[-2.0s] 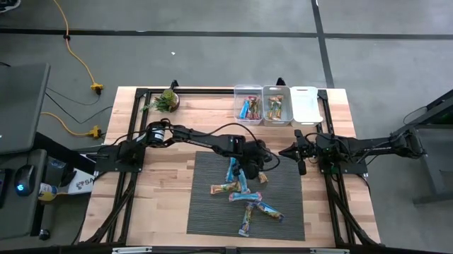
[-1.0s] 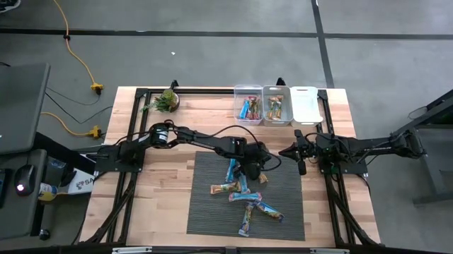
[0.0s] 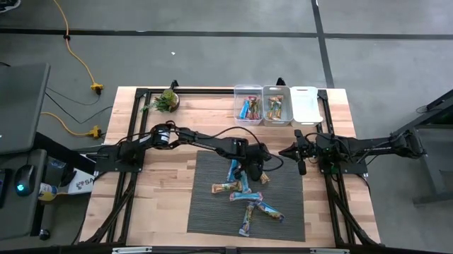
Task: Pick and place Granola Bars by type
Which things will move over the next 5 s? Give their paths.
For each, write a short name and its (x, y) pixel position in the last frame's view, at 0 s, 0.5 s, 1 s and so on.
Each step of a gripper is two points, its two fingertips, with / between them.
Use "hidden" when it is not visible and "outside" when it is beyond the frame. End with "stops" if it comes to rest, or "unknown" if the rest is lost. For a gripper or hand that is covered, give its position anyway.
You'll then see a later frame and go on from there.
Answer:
tan-wrapped granola bar: (259, 171) (265, 167) (256, 179) (301, 157) (300, 98) (291, 91) (281, 98) (277, 103) (277, 105) stops
robot's left gripper: (261, 169)/(259, 171) (268, 166)/(266, 168) (258, 181)/(256, 183) (301, 165)/(299, 168) (303, 95)/(304, 97) (280, 82)/(282, 82) (279, 95)/(280, 95) (275, 98)/(276, 97) (273, 101)/(275, 101) (274, 101)/(278, 100) (293, 103)/(296, 105)

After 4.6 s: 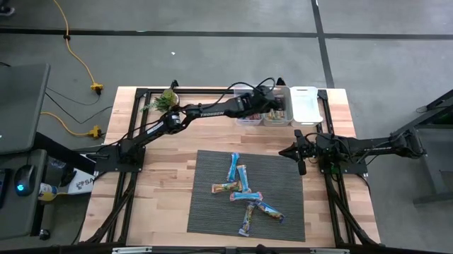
robot's left gripper: (276, 101)/(280, 100) (293, 102)/(295, 104) (283, 100)/(285, 102) (248, 96)/(251, 99) (228, 106)/(232, 111) (222, 136)/(225, 142) (224, 172)/(226, 178) (224, 182)/(225, 188) (226, 182)/(226, 188) (225, 181)/(226, 194) (225, 180)/(226, 192)

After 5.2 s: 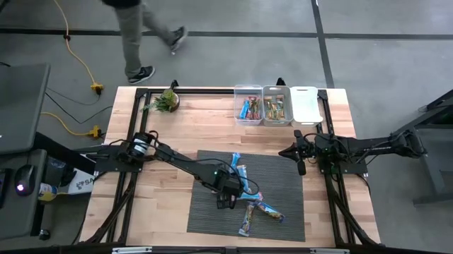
green and brown granola bar: (226, 187) (226, 187) (226, 187) (226, 188) (226, 188) (225, 188) (228, 190) (262, 185) (294, 147) (297, 93) (284, 81)
robot's left gripper: (226, 182)/(227, 194) (225, 182)/(227, 194) (225, 182)/(226, 192) (226, 185)/(226, 191) (225, 187)/(226, 191) (225, 187)/(226, 190) (224, 191)/(224, 195) (255, 187)/(254, 191) (298, 150)/(298, 154) (298, 91)/(300, 94) (286, 82)/(288, 82)

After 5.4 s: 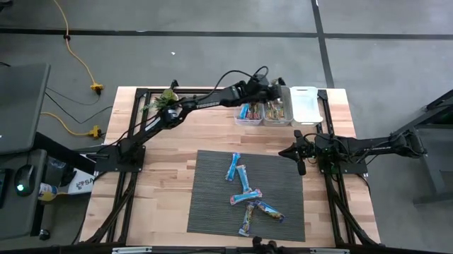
green and brown granola bar: (275, 95) (272, 102) (270, 105) stops
robot's left gripper: (277, 93)/(279, 92) (271, 97)/(273, 96) (270, 100)/(272, 100) (271, 105)/(274, 105) (270, 105)/(275, 104) (273, 106)/(278, 105) (287, 97)/(291, 97) (293, 78)/(293, 77) (282, 73)/(280, 75) (259, 99)/(260, 103) (247, 128)/(249, 135)

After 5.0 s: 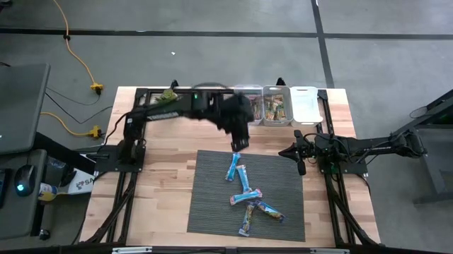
blue and pink granola bar: (246, 197) (246, 197) (246, 197) (246, 197) (246, 197) (246, 197) (248, 196) (254, 195) (270, 193) (284, 182) (294, 138)
robot's left gripper: (247, 128)/(249, 135) (245, 156)/(248, 164) (240, 176)/(243, 183) (240, 185)/(245, 196) (239, 191)/(243, 202) (239, 191)/(241, 203) (240, 191)/(242, 202) (241, 194)/(242, 199) (243, 190)/(244, 195) (283, 188)/(284, 194) (308, 164)/(306, 169)

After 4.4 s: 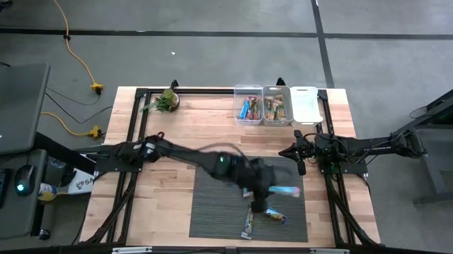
blue and pink granola bar: (282, 190) (292, 147) (302, 103) (288, 97) (267, 101) (246, 105) (241, 107) (240, 108) (239, 109) (239, 109) hidden
robot's left gripper: (270, 188)/(271, 193) (306, 171)/(304, 177) (311, 114)/(312, 119) (267, 75)/(272, 75) (246, 88)/(250, 88) (244, 106)/(248, 106) (242, 106)/(248, 106) (251, 104)/(259, 105) (252, 93)/(260, 97) (229, 94)/(239, 96) (237, 134)/(247, 136)

